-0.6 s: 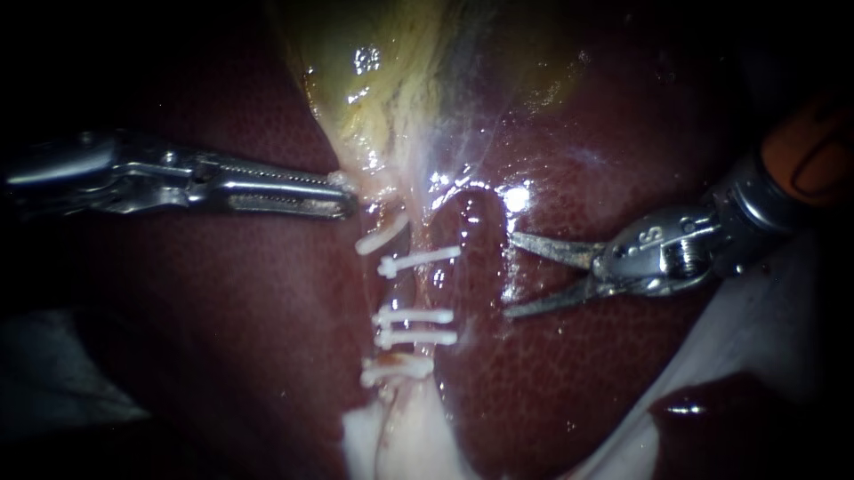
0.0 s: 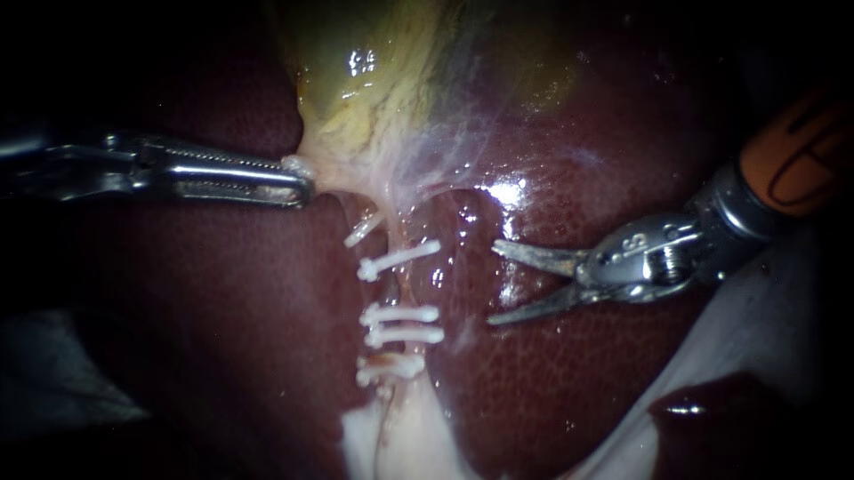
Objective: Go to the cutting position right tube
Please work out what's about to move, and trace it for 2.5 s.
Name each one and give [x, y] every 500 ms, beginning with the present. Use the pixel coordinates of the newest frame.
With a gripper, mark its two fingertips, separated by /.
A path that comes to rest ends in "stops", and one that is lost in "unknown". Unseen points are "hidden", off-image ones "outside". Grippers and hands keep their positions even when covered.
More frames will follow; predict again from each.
thin tube with white clips: [404, 287] [404, 287] [404, 287] [402, 287] [391, 288] [383, 284]
right gripper: [492, 247]/[487, 321] [452, 263]/[447, 328] [423, 259]/[418, 316] [382, 276]/[381, 330] [352, 284]/[365, 339] [315, 275]/[322, 325]

